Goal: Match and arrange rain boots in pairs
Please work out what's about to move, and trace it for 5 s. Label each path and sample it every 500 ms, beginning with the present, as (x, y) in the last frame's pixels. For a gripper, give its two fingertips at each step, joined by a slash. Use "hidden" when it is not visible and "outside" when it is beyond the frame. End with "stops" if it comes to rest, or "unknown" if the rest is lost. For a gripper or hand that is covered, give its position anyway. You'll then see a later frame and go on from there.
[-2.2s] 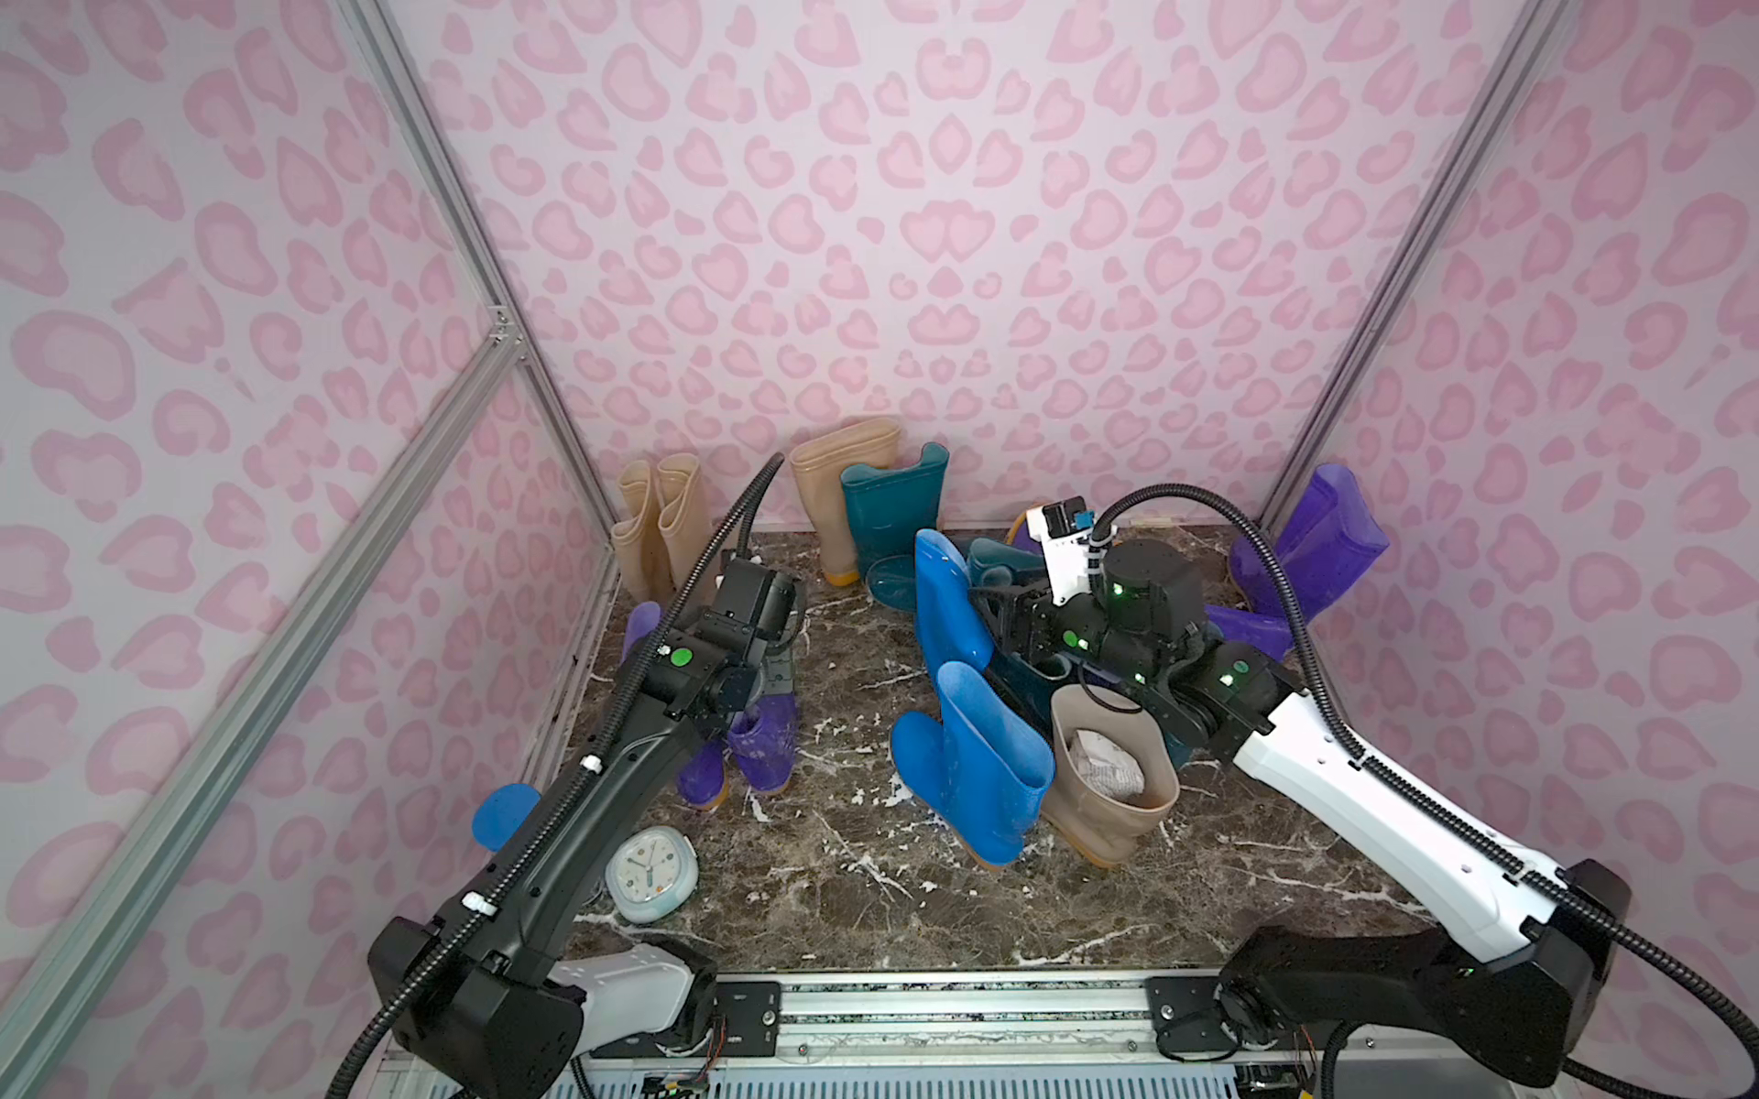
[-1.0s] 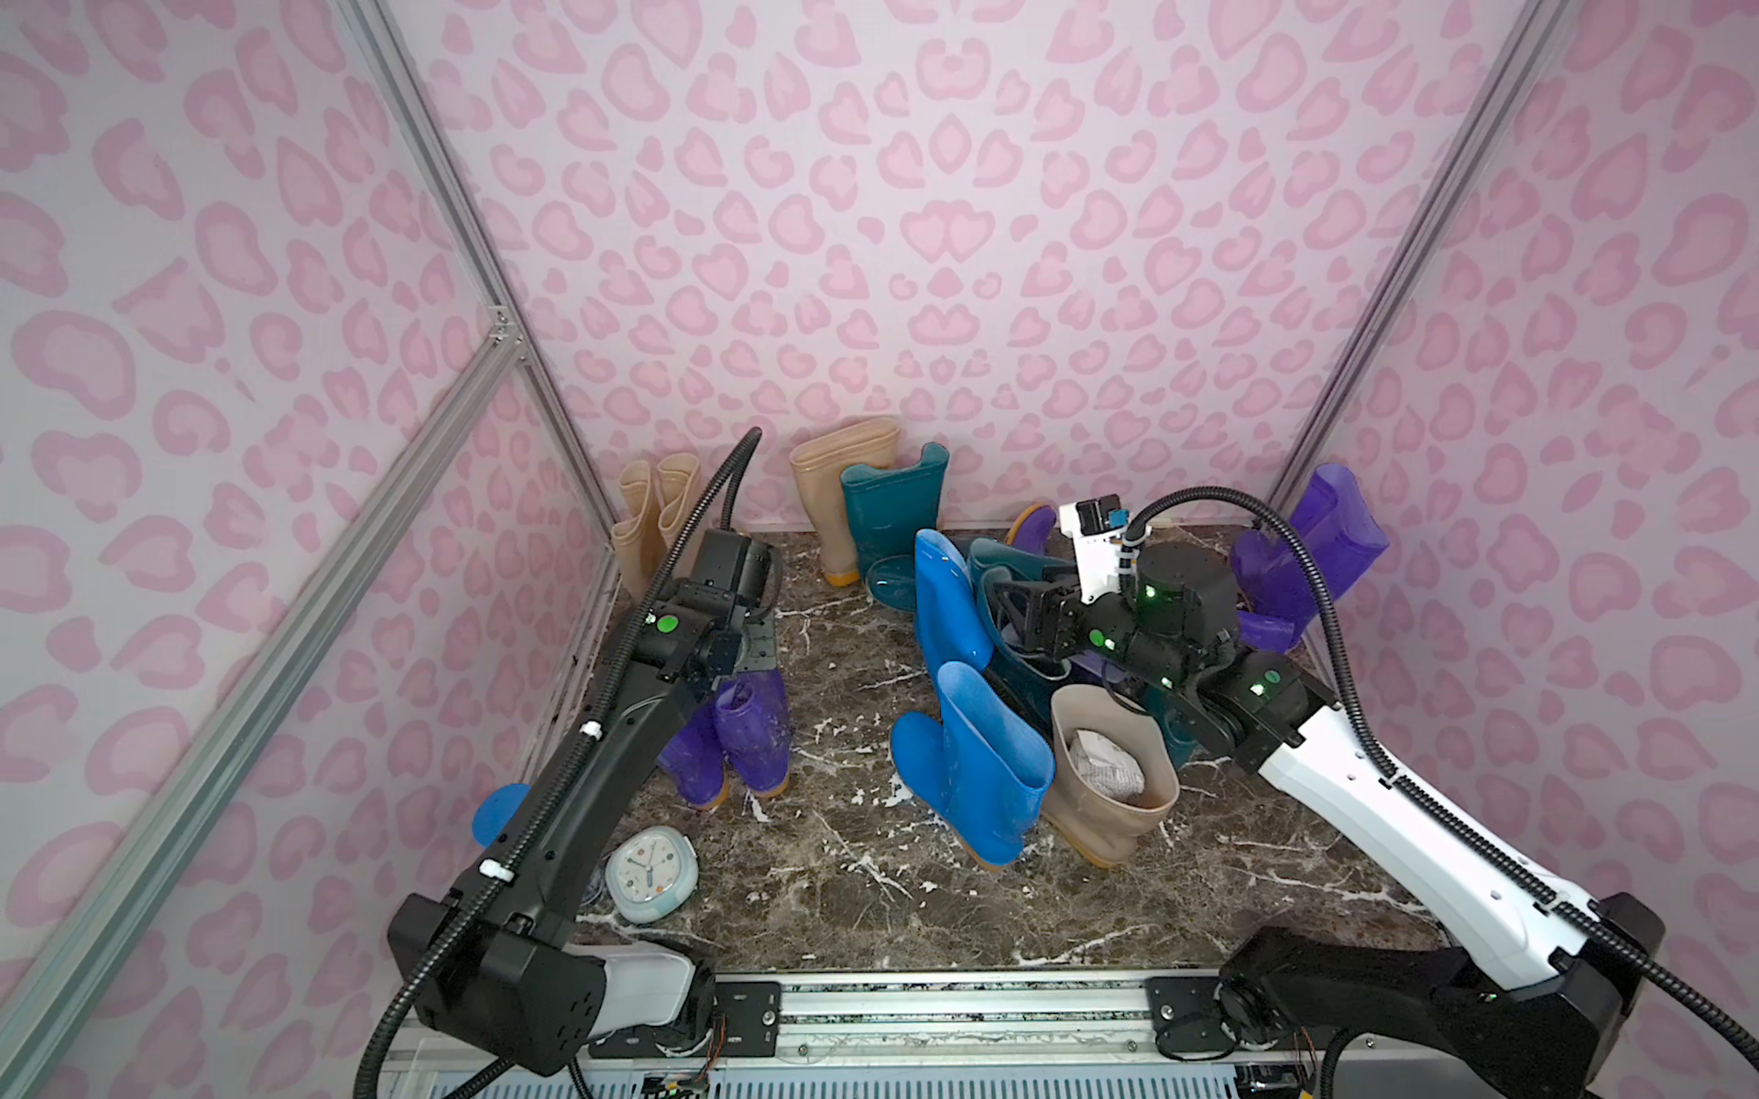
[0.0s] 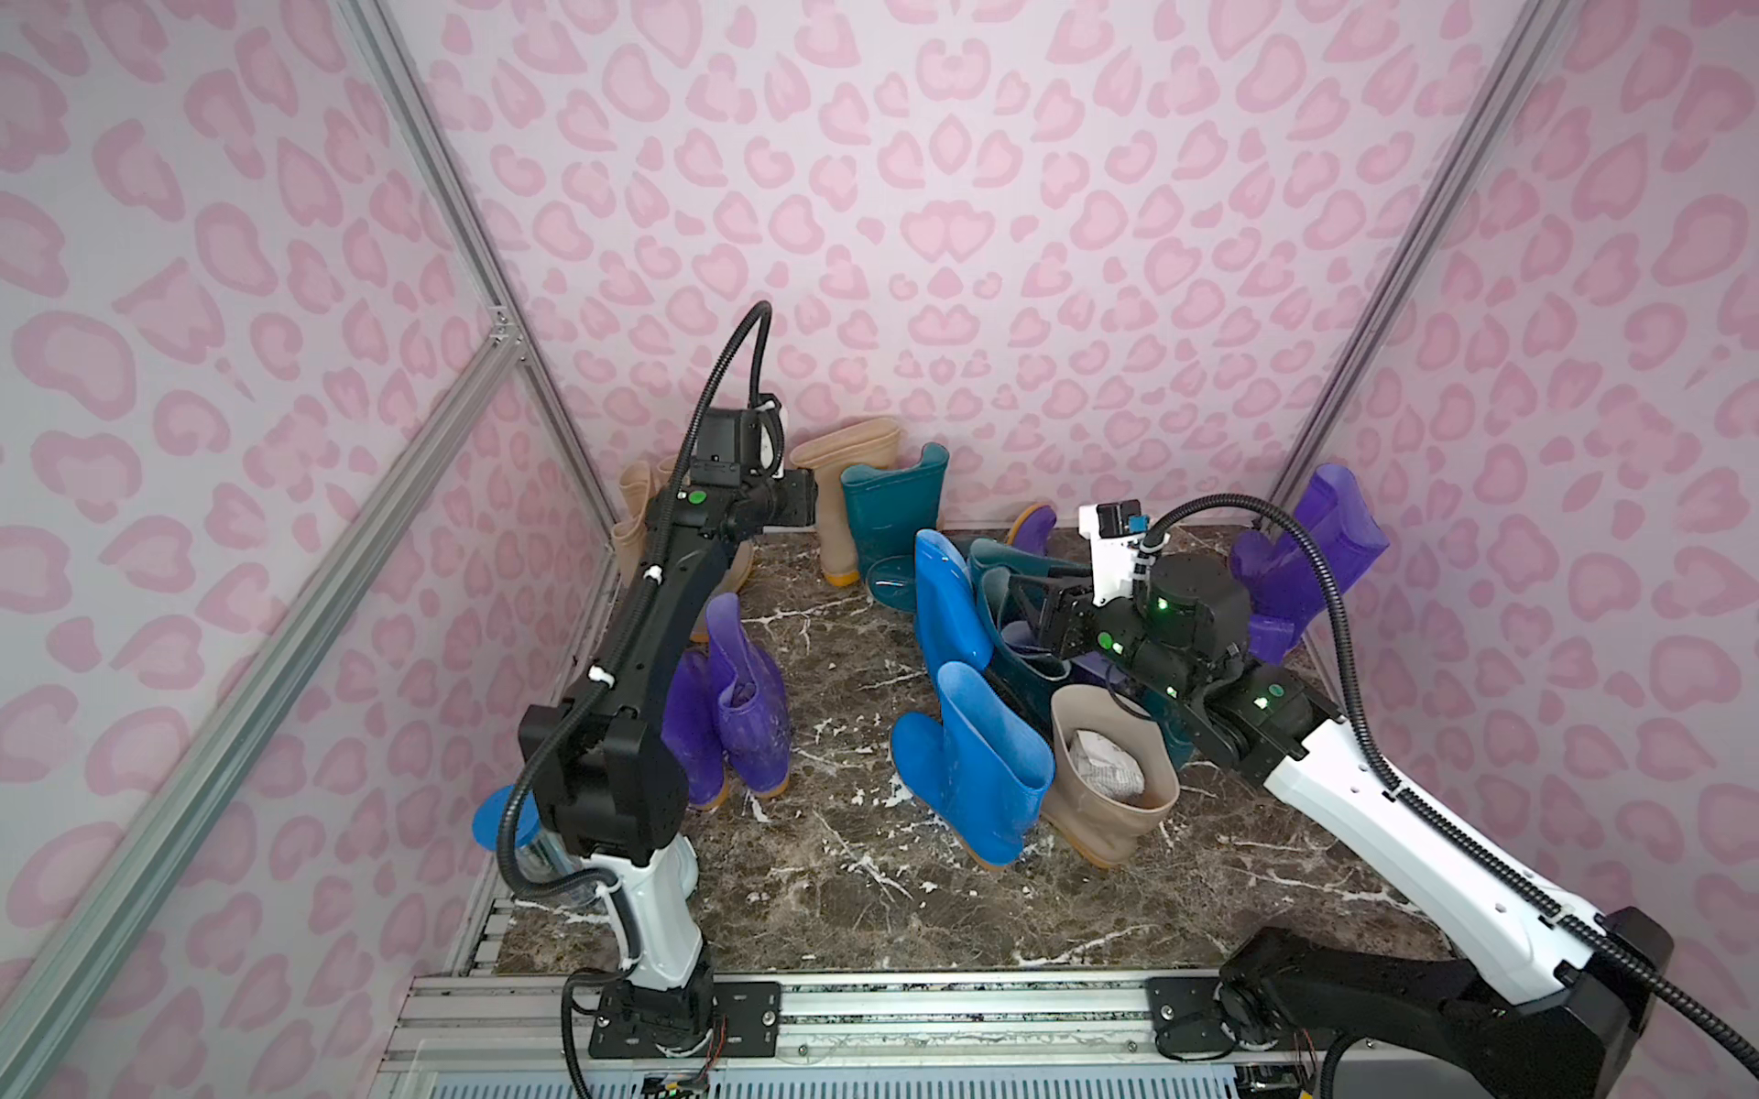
beige rain boot: (841, 495) (841, 495) (851, 492) (781, 518) (794, 538) (792, 550) (789, 562) (776, 569) (761, 569) (759, 557) (756, 551)
robot's left gripper: (776, 488)/(816, 490) (794, 470)/(822, 470) (821, 458)/(823, 458) (741, 465)/(744, 465) (755, 508)/(758, 507) (744, 529)/(798, 518) (757, 497)/(814, 494) (754, 504)/(757, 503) (747, 500)/(750, 500) (739, 494)/(753, 495) (729, 482)/(781, 481)
robot's right gripper: (1012, 580)/(1048, 571) (1012, 571)/(1048, 565) (1016, 559)/(1051, 554) (1014, 554)/(1048, 548) (1017, 550)/(1050, 543) (1015, 544)/(1048, 537) (1009, 544)/(1049, 536) (1004, 542)/(1042, 535) (1009, 543)/(1047, 536) (1008, 549)/(1048, 541) (1048, 555)/(1094, 547)

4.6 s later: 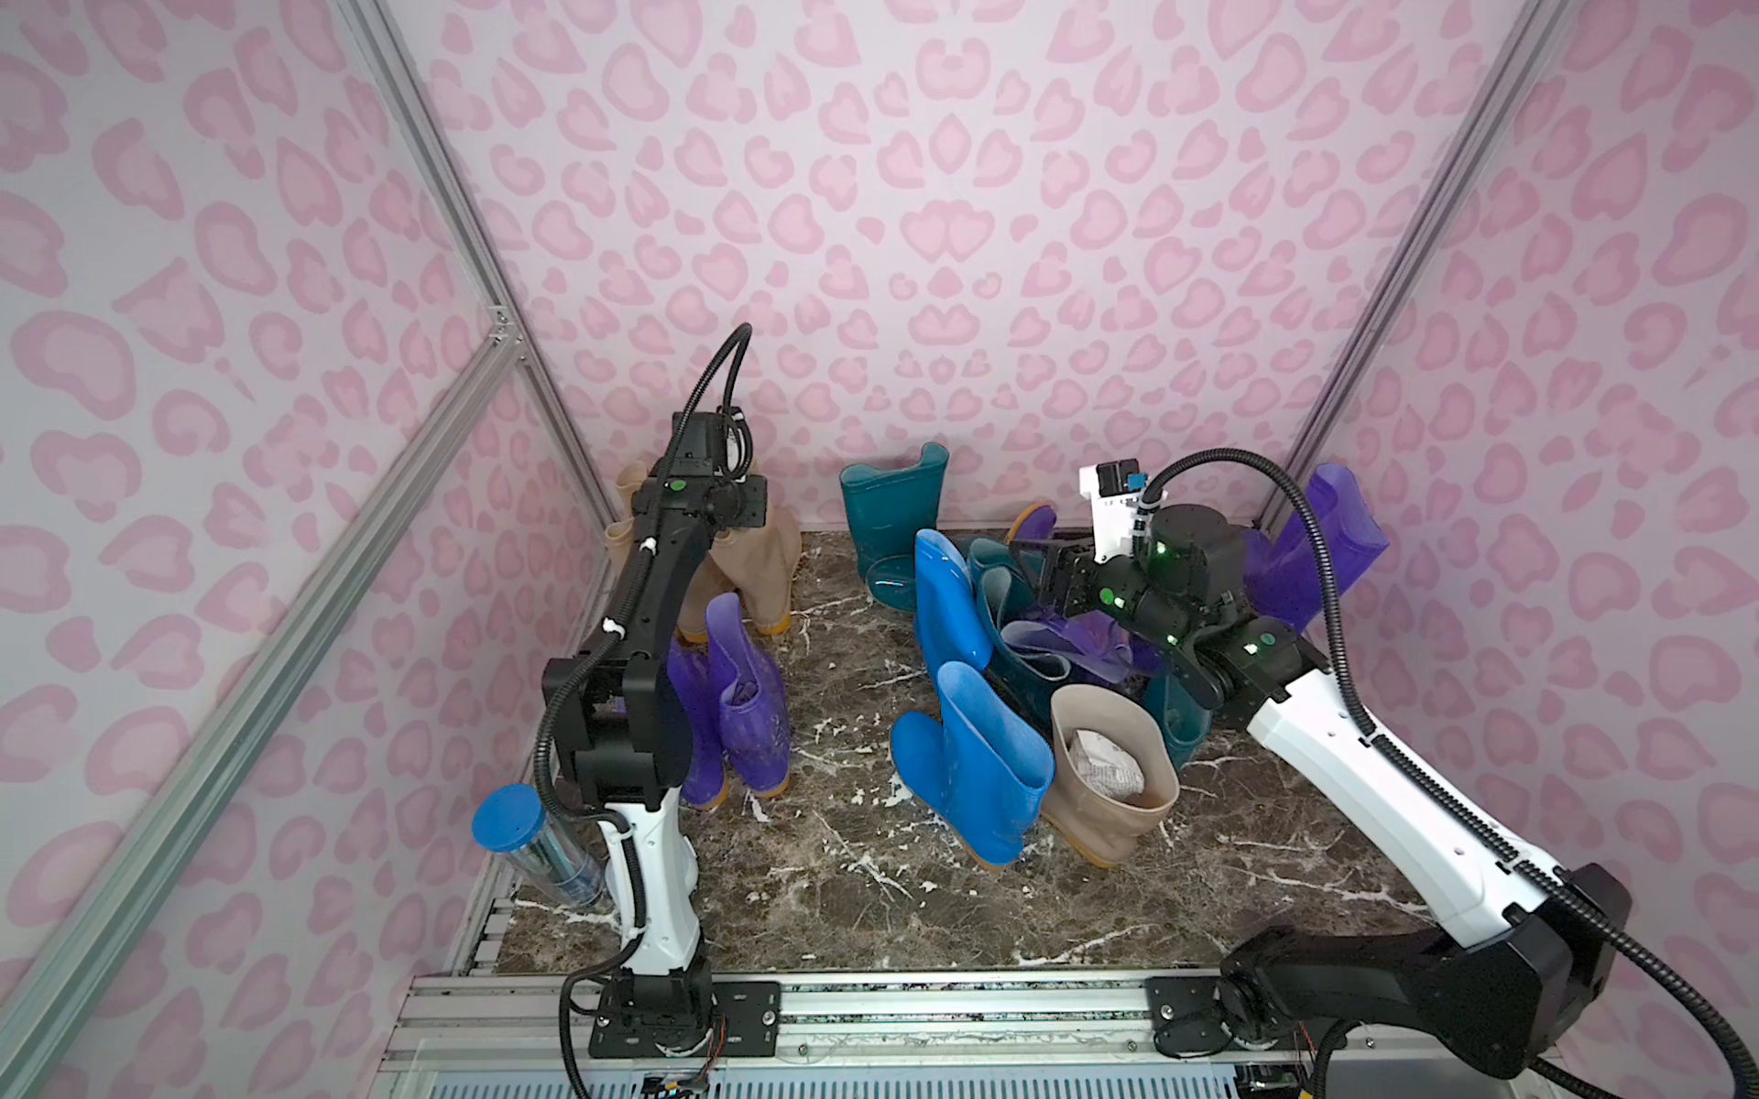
beige rain boot: (1108, 778) (1108, 778) (1108, 778) (1108, 778) (1108, 778) (1101, 774) (1092, 769) (1082, 729) (1000, 640) (901, 561) (837, 511)
robot's left gripper: (730, 494)/(760, 497) (735, 476)/(788, 473) (772, 538)/(828, 531) (794, 591)/(849, 593) (799, 611)/(852, 617) (803, 615)/(856, 622) (804, 614)/(856, 622) (797, 612)/(851, 620) (772, 610)/(828, 614) (722, 609)/(779, 602) (705, 610)/(761, 599)
robot's right gripper: (1011, 546)/(1052, 538) (1055, 567)/(1102, 558) (1063, 675)/(1117, 664) (1086, 749)/(1140, 743) (1128, 766)/(1191, 772) (1055, 800)/(1122, 782) (1090, 774)/(1114, 769) (1104, 705)/(1107, 704) (1046, 527)/(1049, 525) (907, 421)/(911, 419) (879, 417)/(882, 417)

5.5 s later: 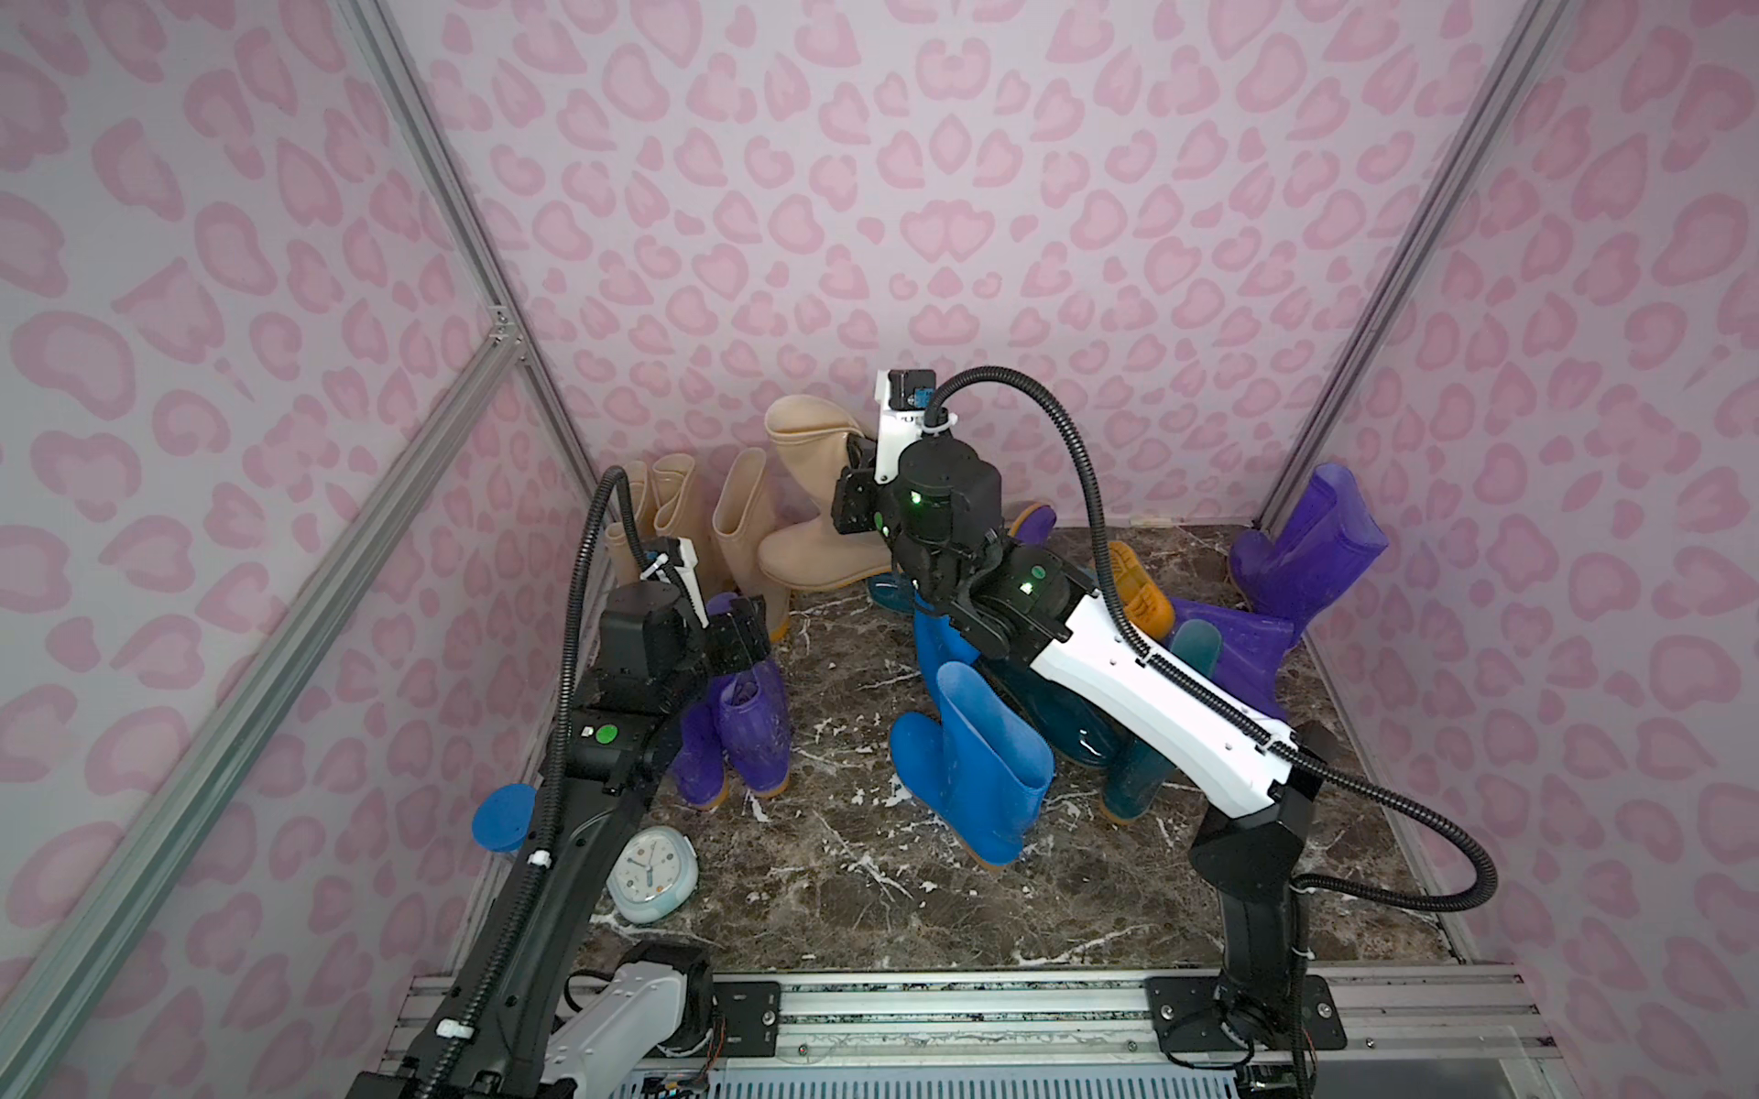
beige rain boot: (827, 506) (778, 486) (774, 529) (801, 563) (798, 582) (802, 601) (809, 634) (838, 660) (817, 684) stops
robot's left gripper: (706, 611)/(761, 600) (708, 611)/(763, 599) (709, 611)/(764, 600) (708, 611)/(763, 599) (708, 610)/(762, 599) (733, 603)/(789, 592) (772, 569)/(812, 558) (816, 565)/(817, 564) (787, 589)/(825, 579) (768, 639)/(828, 635) (766, 620)/(839, 624)
robot's right gripper: (853, 437)/(856, 437) (809, 421)/(812, 421) (822, 437)/(825, 436) (817, 501)/(819, 500) (797, 552)/(800, 551) (787, 536)/(789, 536) (817, 589)/(819, 589) (820, 616)/(822, 616) (810, 611)/(836, 609) (927, 588)/(966, 583) (1026, 572)/(1082, 574)

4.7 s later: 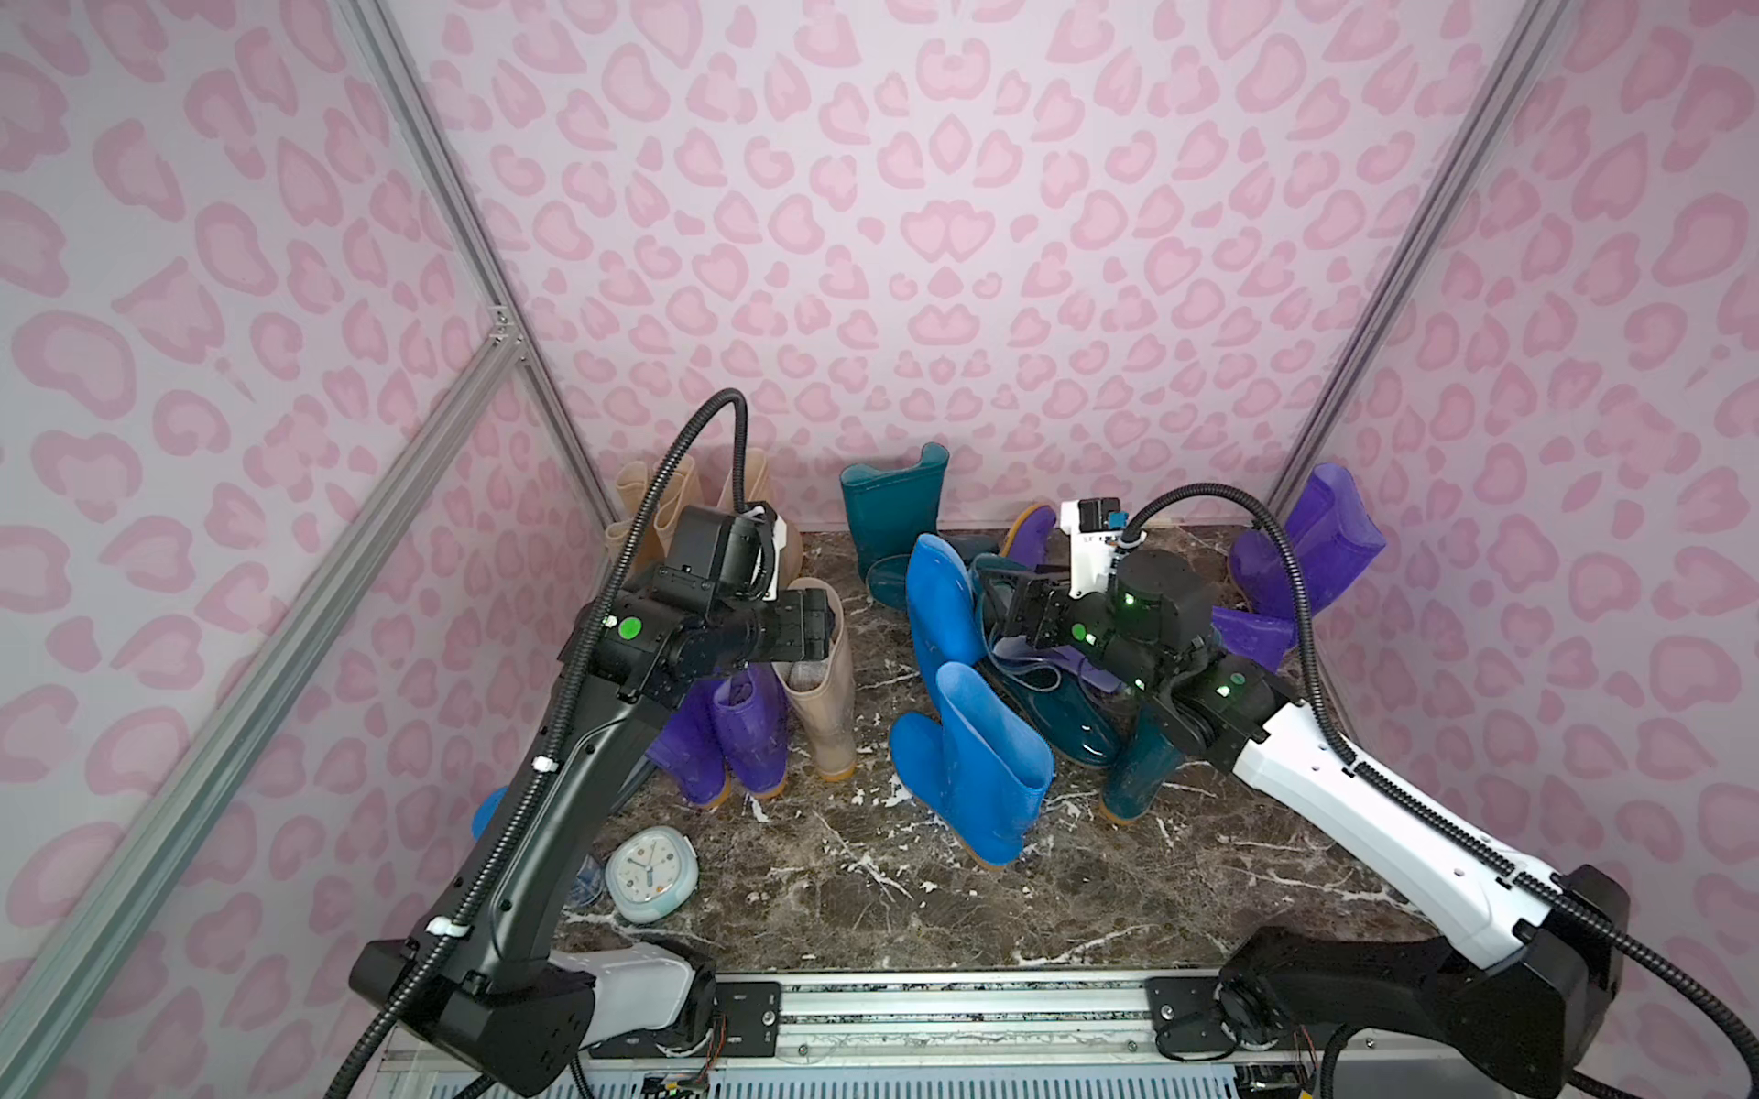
beige rain boot: (819, 684) (819, 684) (819, 684) (826, 670) (823, 630) (817, 593) (811, 570) (807, 557) stops
robot's left gripper: (767, 621)/(831, 620) (768, 623)/(842, 630) (770, 632)/(843, 642) (825, 635)/(826, 635) (818, 566)/(821, 567) (812, 546)/(815, 547) (802, 515)/(805, 516) (792, 505)/(795, 507) (783, 481)/(832, 499) (846, 563)/(904, 580) (823, 584)/(885, 597)
robot's right gripper: (981, 575)/(1033, 570) (1033, 568)/(1087, 568) (1029, 574)/(1082, 573) (1030, 576)/(1081, 575) (1025, 593)/(1071, 591) (1021, 592)/(1068, 590) (1015, 589)/(1062, 586) (1010, 587)/(1058, 585) (1022, 568)/(1071, 563) (1001, 603)/(1053, 583) (986, 699)/(1045, 654)

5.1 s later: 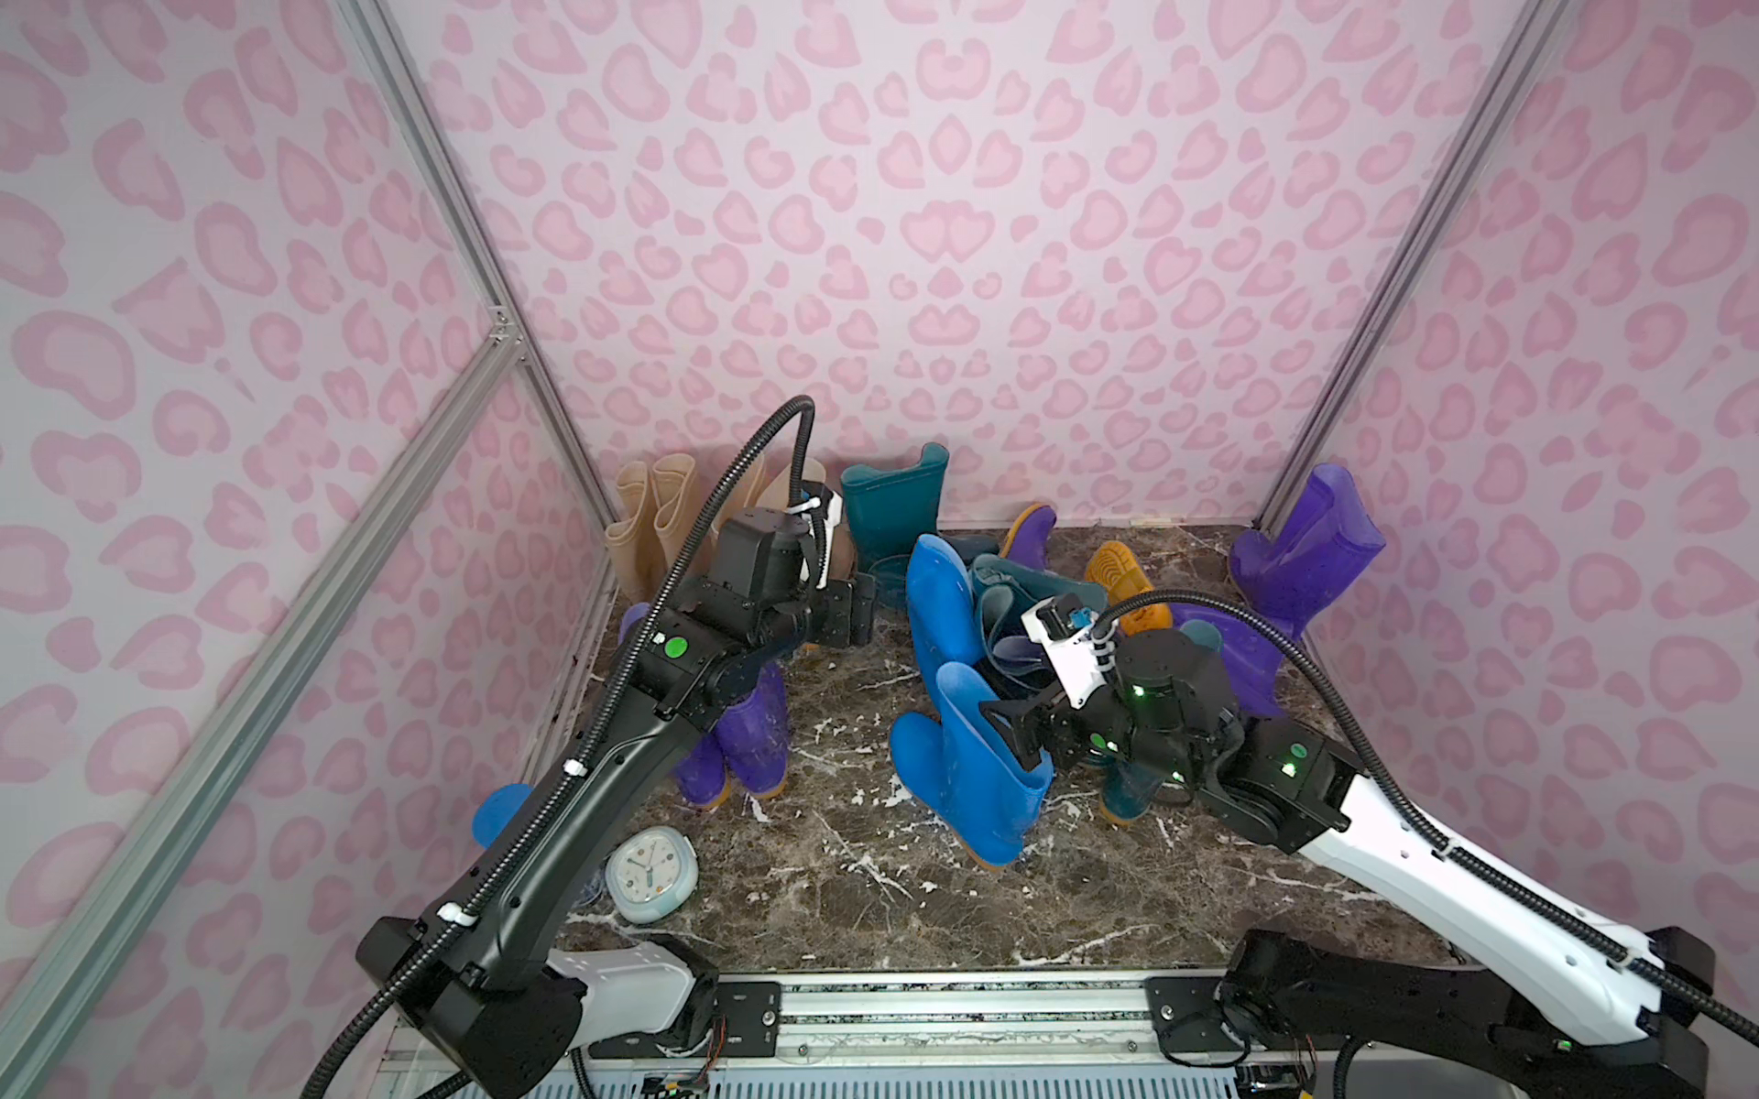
blue rain boot: (973, 764) (963, 768) (940, 756) (847, 728) (814, 687) (811, 692) stops
robot's left gripper: (815, 576)/(878, 589) (781, 595)/(843, 603) (757, 588)/(821, 593) (740, 586)/(805, 591) (721, 584)/(788, 587) (715, 584)/(783, 585) (716, 584)/(784, 586) (730, 584)/(797, 587) (757, 589)/(818, 594) stops
robot's right gripper: (981, 706)/(1039, 661) (950, 724)/(987, 693) (928, 700)/(929, 699) (851, 653)/(852, 653) (804, 621)/(805, 620) (792, 632)/(793, 632) (799, 632)/(820, 628) (864, 616)/(893, 609) (930, 659)/(966, 658) (931, 642)/(978, 643) (953, 647)/(957, 646)

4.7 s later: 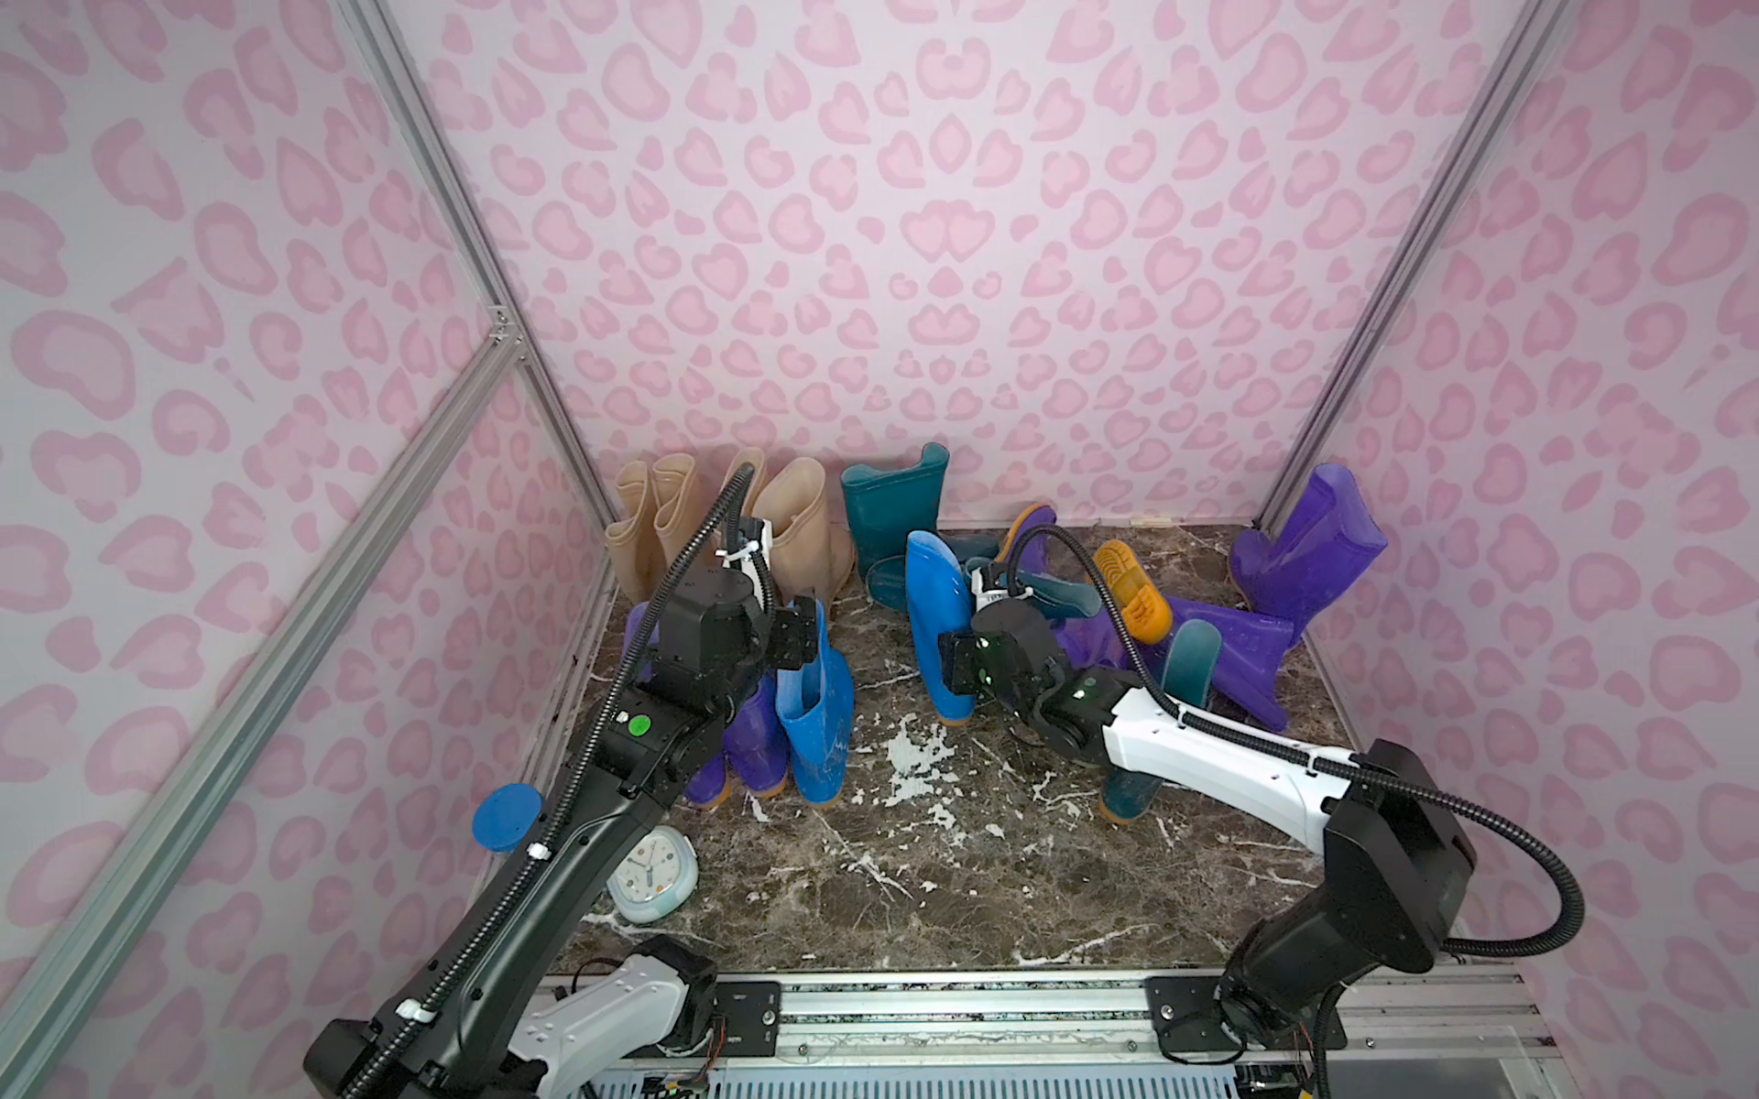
blue rain boot: (943, 624) (926, 654) (890, 676) (869, 704) (874, 712) (872, 721) stops
teal rain boot: (1025, 604) (1023, 610) (1009, 624) (962, 586) stops
robot's left gripper: (748, 585)/(811, 592) (747, 585)/(810, 592) (747, 586)/(810, 592) (747, 586)/(811, 592) (750, 586)/(813, 593) (766, 590)/(828, 598) (803, 582)/(862, 595) (851, 566)/(907, 580) (804, 577)/(864, 591) (779, 563)/(839, 567) (783, 565)/(843, 571)
robot's right gripper: (943, 637)/(979, 636) (930, 661)/(933, 660) (886, 687)/(889, 686) (878, 701)/(881, 700) (874, 721)/(901, 708) (952, 634)/(989, 623) (1031, 594)/(1071, 590) (1171, 577)/(1242, 591) (1008, 552)/(1074, 540) (993, 530)/(1045, 500) (978, 544)/(988, 535)

